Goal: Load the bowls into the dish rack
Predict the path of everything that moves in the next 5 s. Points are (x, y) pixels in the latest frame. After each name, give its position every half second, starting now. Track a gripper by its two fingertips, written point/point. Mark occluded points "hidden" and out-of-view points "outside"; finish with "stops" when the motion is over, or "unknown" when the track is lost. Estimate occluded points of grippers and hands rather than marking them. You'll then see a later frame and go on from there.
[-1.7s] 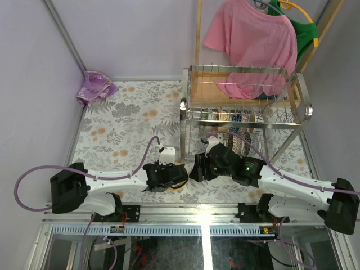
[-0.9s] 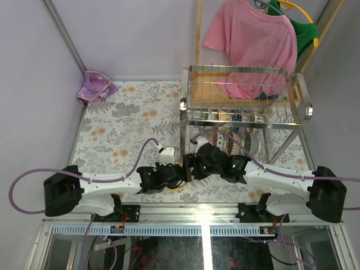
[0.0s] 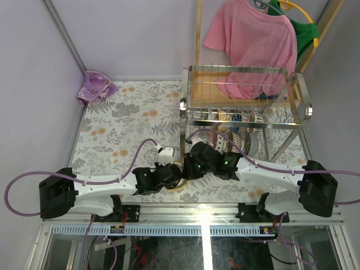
robot's left gripper: (173, 176)/(174, 176) (169, 174)/(174, 175) (173, 176)/(179, 178) (176, 179)/(182, 182) (180, 181)/(180, 181) (174, 174)/(174, 174) (165, 175)/(165, 175) (167, 176)/(167, 176) (171, 175)/(171, 175) (166, 172)/(167, 172) (161, 175)/(162, 175)

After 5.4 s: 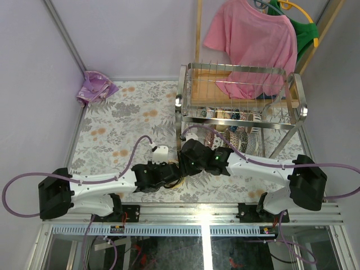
white scalloped bowl with patterned interior: (172, 173) hidden hidden hidden hidden hidden hidden hidden (176, 170) (184, 168) (192, 166)
robot's left gripper: (162, 175)/(163, 175) (166, 176)/(166, 176) (166, 176)/(166, 176) (165, 176)/(165, 176) (162, 177)/(162, 177) (161, 178)/(161, 178) (165, 176)/(166, 176) (163, 170)/(164, 170) (161, 166)/(162, 166) (163, 167)/(165, 168) (179, 171)/(186, 175)
robot's right gripper: (179, 173)/(186, 171) (177, 176)/(185, 173) (175, 179)/(182, 176) (177, 178)/(183, 174) (178, 174)/(183, 171) (177, 173)/(180, 172) (180, 170)/(180, 170) (180, 172)/(180, 172) (189, 166)/(189, 166) (204, 160)/(204, 160) (208, 163)/(208, 163)

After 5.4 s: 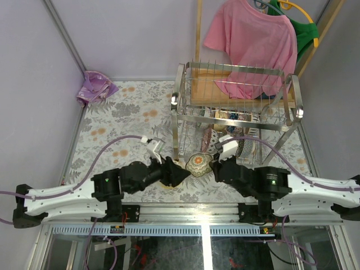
white scalloped bowl with patterned interior: (199, 165) (206, 130) (214, 96) (221, 62) (213, 66) (207, 71) (209, 73) (212, 77) hidden hidden hidden
robot's left gripper: (182, 170)/(190, 175) (176, 165)/(182, 169) (172, 166)/(178, 171) (164, 168)/(170, 172) (160, 169)/(166, 173) (157, 170)/(162, 173) (158, 170)/(163, 174) (159, 171)/(164, 175) stops
robot's right gripper: (210, 163)/(210, 163) (237, 127)/(237, 127) (236, 83)/(236, 83) (232, 67)/(232, 67) (225, 71)/(225, 71) (219, 74)/(219, 74) (220, 77)/(222, 76) (219, 83)/(225, 80) (212, 78)/(227, 70) (203, 84)/(218, 75) (205, 82)/(220, 74)

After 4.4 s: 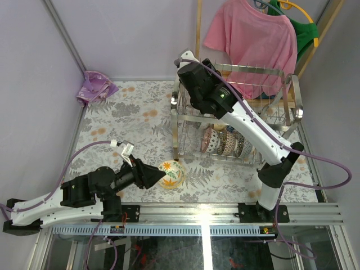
white scalloped bowl with patterned interior: hidden hidden hidden hidden hidden (211, 75) (202, 81) (199, 77) (202, 82) (202, 85) (206, 88)
robot's right gripper: (203, 85)/(217, 76) (204, 84)/(218, 76) (208, 75)/(224, 69) (199, 86)/(211, 80) (204, 82)/(204, 82) (206, 78)/(206, 78) (195, 80)/(195, 80) (200, 71)/(200, 71) (203, 75)/(203, 75) (203, 76)/(203, 77) (210, 77)/(212, 83)

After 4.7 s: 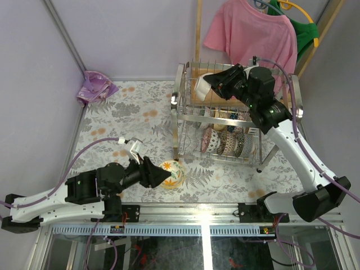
white scalloped bowl with patterned interior: (204, 87) (209, 89) (211, 92) (206, 91) stops
robot's left gripper: (165, 173)/(171, 176) (165, 173)/(171, 176) (166, 172)/(172, 175) (163, 171)/(174, 177) (164, 171)/(176, 177) (161, 171)/(175, 177) (160, 177)/(177, 181) (163, 181)/(181, 185) (166, 183)/(184, 188) (173, 182)/(184, 185) (178, 180)/(183, 182)
robot's right gripper: (205, 77)/(206, 80) (216, 79)/(221, 87) (226, 74)/(237, 85) (218, 82)/(223, 87) (213, 80)/(220, 85) (232, 76)/(243, 76) (235, 149)/(244, 145) (235, 161)/(246, 162) (238, 160)/(250, 163) (243, 157)/(248, 159) (239, 161)/(244, 162)

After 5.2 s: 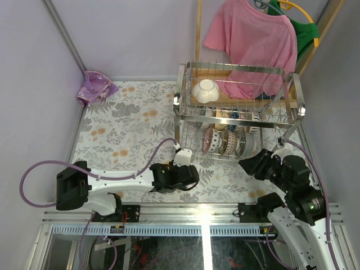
bowl with orange flowers and green leaves: (171, 174) hidden hidden hidden (178, 177) hidden hidden hidden (179, 178) stops
yellow-rimmed bowl: hidden hidden hidden (172, 176) (178, 179) stops
robot's left gripper: (179, 180)/(183, 181) (179, 178)/(179, 178) (180, 177)/(181, 178) (182, 178)/(183, 178) (185, 179)/(187, 180) (187, 183)/(190, 184) (189, 183)/(189, 183) (189, 178)/(189, 178) (182, 177)/(182, 177) stops
robot's right gripper: (239, 161)/(244, 163) (238, 162)/(243, 164) (236, 163)/(242, 164) (236, 164)/(242, 165) (235, 165)/(242, 166) (234, 165)/(241, 167) (234, 166)/(241, 167) (233, 169)/(239, 170) (223, 172)/(230, 173) (206, 176)/(213, 177) (200, 176)/(203, 178)

